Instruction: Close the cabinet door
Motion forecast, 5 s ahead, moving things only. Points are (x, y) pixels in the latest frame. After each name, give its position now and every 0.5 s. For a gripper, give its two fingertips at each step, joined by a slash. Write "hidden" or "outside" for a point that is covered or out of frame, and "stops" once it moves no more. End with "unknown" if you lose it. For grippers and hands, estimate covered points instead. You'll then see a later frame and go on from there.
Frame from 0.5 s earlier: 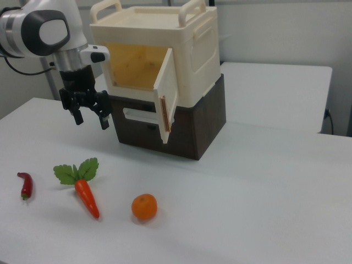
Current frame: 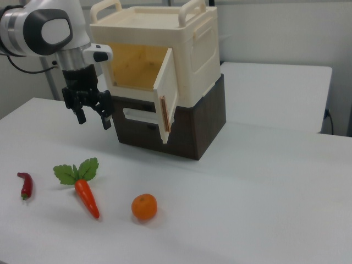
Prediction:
cream cabinet door with copper handle: (167, 94) (167, 94) (167, 94) (167, 94) (167, 94) (167, 94) (147, 91) (137, 77) (138, 70) (141, 68) (141, 68)
gripper: (107, 128)/(84, 123) (103, 130)/(93, 129) (109, 118)/(109, 118) (135, 75)/(135, 75) (167, 52)/(167, 52) (178, 68)/(178, 68) (157, 68)/(157, 68) (150, 57)/(150, 57) (151, 58)/(151, 58) (146, 69)/(146, 68) (118, 106)/(118, 106)

